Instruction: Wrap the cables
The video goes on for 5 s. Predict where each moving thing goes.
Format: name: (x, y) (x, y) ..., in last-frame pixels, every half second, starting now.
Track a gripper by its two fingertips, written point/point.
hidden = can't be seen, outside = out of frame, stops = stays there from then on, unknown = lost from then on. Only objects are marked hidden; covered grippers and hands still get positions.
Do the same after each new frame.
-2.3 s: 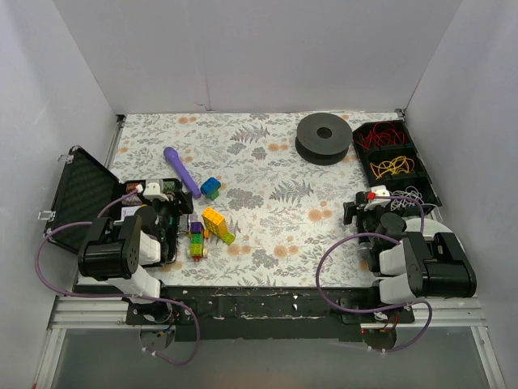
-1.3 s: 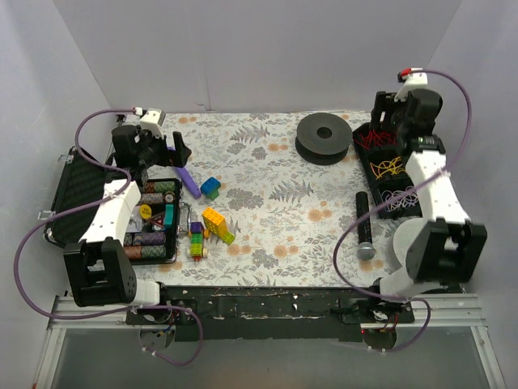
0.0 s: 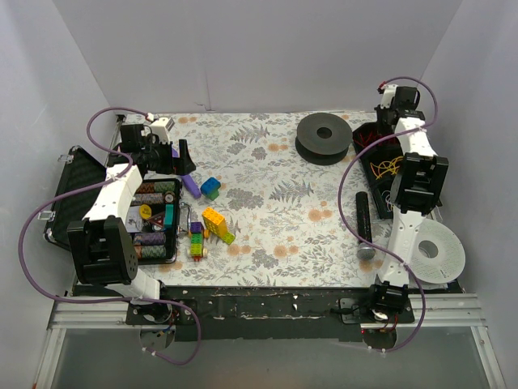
thin red cable: (379, 136) (389, 105) (376, 98) (304, 139) (258, 168) (244, 168) (234, 160) (232, 139) (229, 115) (246, 120) (264, 126)
robot's left gripper: (173, 165)/(195, 167) (173, 164)/(196, 167) (176, 163)/(198, 167) (225, 138)/(238, 154) (243, 146)/(250, 167) (240, 150)/(241, 151) (236, 124)/(237, 125) (238, 96)/(239, 97) (214, 39)/(215, 40) (218, 52)/(219, 53) (236, 69)/(237, 70)
robot's right gripper: (380, 130)/(380, 130) (406, 83)/(406, 83) (387, 99)/(387, 99) (305, 118)/(305, 118) (261, 154)/(261, 154) (275, 150)/(278, 146) (282, 167)/(290, 155) (250, 178)/(257, 157) (220, 138)/(223, 130) (290, 90)/(290, 90) (322, 104)/(322, 104)

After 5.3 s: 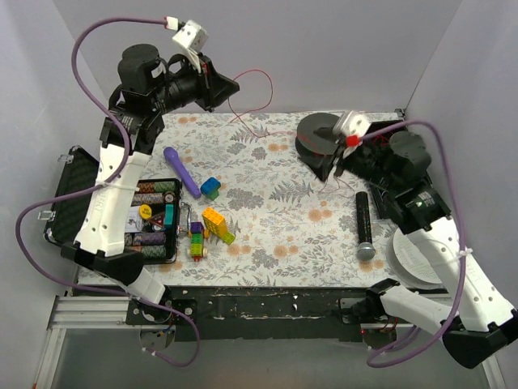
thin red cable: (275, 130) (280, 157) (286, 176) (293, 180) (297, 197) (295, 196) (288, 192) (279, 190) (279, 190) (279, 190) (272, 193)
dark grey spool: (323, 139) (323, 139) (323, 139) (323, 139) (323, 139) (323, 139) (323, 139) (323, 139) (322, 136) (322, 133) (310, 156)
robot's left gripper: (239, 85)/(239, 85) (249, 134)/(250, 135) (249, 140)/(249, 140) (243, 157)/(250, 167) (274, 163)/(280, 184) (278, 173)/(278, 173) (246, 156)/(247, 157) (237, 149)/(238, 149) (239, 147)/(240, 147) (239, 147)/(240, 147) (228, 140)/(229, 141)
robot's right gripper: (296, 157)/(311, 134) (281, 170)/(293, 147) (270, 145)/(276, 137) (287, 140)/(287, 140) (280, 178)/(280, 178) (280, 178)/(280, 178) (319, 155)/(332, 154) (331, 147)/(338, 160) (330, 133)/(334, 147) (331, 134)/(331, 134) (315, 137)/(315, 137)

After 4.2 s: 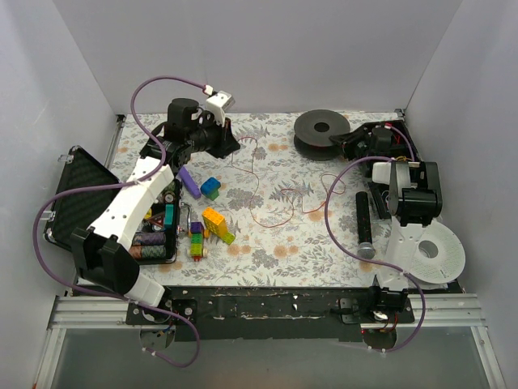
thin red cable: (279, 190) (279, 190) (268, 195) (269, 198) (285, 198) (274, 202) (264, 206) (271, 206) (282, 199) (285, 195) (284, 194)
dark grey spool: (321, 135) (323, 131) (302, 172) (286, 207) (283, 223) (280, 213) (276, 203) stops
robot's left gripper: (240, 146)/(240, 146) (238, 145)/(238, 145) (224, 136)/(225, 137) (259, 180)/(259, 181) (272, 183)/(272, 184) (242, 155)/(242, 156) (235, 180)/(236, 180) (249, 182)/(250, 183) (255, 170)/(256, 171) (260, 161)/(261, 161) (260, 159)/(261, 160)
robot's right gripper: (331, 137)/(332, 141) (330, 134)/(330, 134) (314, 161)/(314, 161) (304, 217)/(304, 217) (303, 228)/(303, 228) (308, 228)/(308, 228) (294, 210)/(294, 210) (292, 211)/(291, 198) (285, 189)/(286, 173) (271, 186)/(278, 177) (267, 178)/(269, 175)

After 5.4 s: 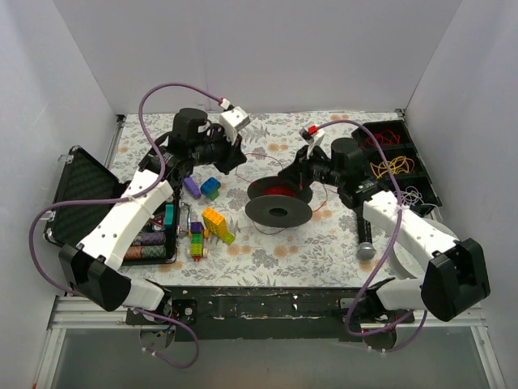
thin red cable: (282, 194) (281, 202) (285, 203) (289, 204) (291, 205) (291, 206) (292, 206) (296, 205) (295, 203) (289, 201) (302, 169)
dark grey spool: (278, 202) (278, 202) (278, 202) (278, 202) (279, 202) (279, 203) (280, 203) (275, 196) (274, 179) (278, 158) (265, 173)
robot's left gripper: (246, 159)/(247, 160) (238, 187)/(239, 188) (242, 179)/(249, 196) (266, 167)/(273, 185) (278, 174)/(283, 190) (277, 179)/(282, 192) (280, 187)/(280, 188) (272, 180)/(272, 181) (270, 158)/(271, 158) (269, 139)/(270, 139) (265, 144)/(266, 145)
robot's right gripper: (279, 173)/(279, 173) (285, 182)/(285, 182) (286, 186)/(286, 186) (292, 189)/(292, 189) (292, 185)/(292, 185) (296, 192)/(296, 192) (295, 186)/(295, 186) (300, 177)/(315, 160) (329, 172)/(344, 172) (298, 196)/(312, 195) (308, 185)/(308, 185)

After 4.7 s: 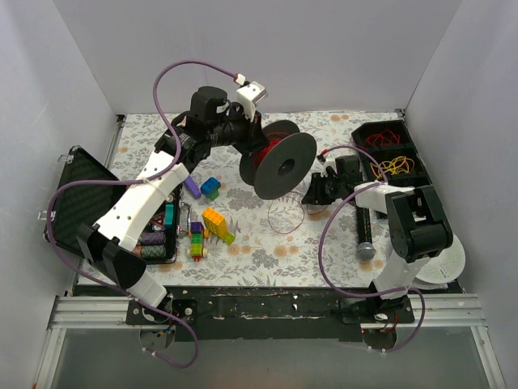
thin red cable: (289, 203) (310, 149) (305, 113) (277, 112) (249, 160) (265, 181) (294, 156) (286, 161) (278, 165) (273, 167) (281, 171)
dark grey spool: (278, 159) (257, 181) (251, 181) (261, 148) (241, 100) (242, 89) (247, 165) (263, 136) (280, 107) (291, 99) (297, 104)
robot's left gripper: (269, 141)/(270, 142) (254, 158)/(255, 159) (243, 171)/(244, 172) (258, 138)/(259, 139) (221, 83)/(223, 83) (227, 69)/(228, 69) (238, 167)/(239, 168) (257, 146)/(258, 147) (270, 104)/(271, 104) (276, 83)/(278, 83) (283, 86)/(284, 86)
robot's right gripper: (302, 201)/(306, 201) (325, 142)/(325, 142) (352, 43)/(352, 43) (297, 75)/(297, 75) (261, 182)/(261, 182) (289, 203)/(289, 203) (323, 131)/(323, 131) (308, 127)/(308, 127) (272, 171)/(272, 171) (271, 188)/(272, 186) (276, 194)/(287, 179)

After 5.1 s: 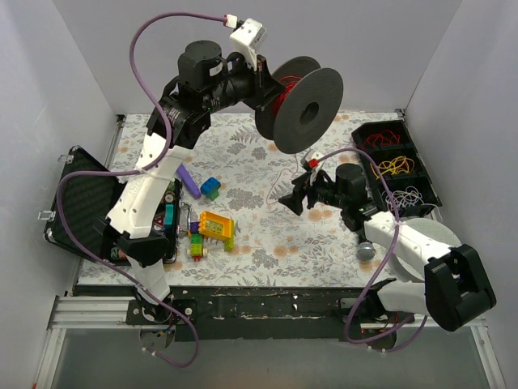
thin red cable: (283, 173) (282, 182) (288, 181) (283, 178) (288, 181) (286, 177) (292, 175) (293, 176) (302, 166) (286, 153) (271, 142)
dark grey spool: (299, 105) (300, 103) (303, 106) (305, 104) (306, 104) (307, 102) (304, 104) (291, 118) (272, 141) stops
robot's left gripper: (284, 86)/(285, 86) (285, 83)/(286, 84) (288, 86)/(289, 87) (289, 82)/(290, 83) (290, 82)/(291, 83) (290, 80)/(291, 81) (291, 77)/(292, 78) (290, 78)/(291, 79) (241, 160)/(242, 162) (242, 155)/(243, 156) (267, 121)/(268, 121)
robot's right gripper: (279, 199)/(291, 182) (286, 217)/(298, 201) (278, 223)/(283, 203) (274, 210)/(282, 193) (271, 205)/(280, 189) (270, 211)/(278, 195) (274, 217)/(283, 203) (280, 212)/(280, 212) (339, 162)/(339, 162) (335, 112)/(335, 112) (256, 149)/(256, 149)

